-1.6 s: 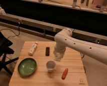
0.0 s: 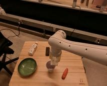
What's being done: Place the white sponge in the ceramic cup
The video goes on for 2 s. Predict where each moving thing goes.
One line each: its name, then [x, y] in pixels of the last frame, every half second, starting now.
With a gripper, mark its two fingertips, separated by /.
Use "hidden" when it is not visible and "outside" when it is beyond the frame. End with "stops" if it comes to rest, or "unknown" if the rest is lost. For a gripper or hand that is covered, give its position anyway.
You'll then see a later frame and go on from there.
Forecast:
white sponge: [55, 61] [54, 61] [50, 64] [50, 64] [51, 65]
robot's right gripper: [55, 60]/[54, 60] [54, 61]/[53, 61] [52, 64]/[48, 63] [56, 65]/[44, 62] [57, 65]/[45, 61]

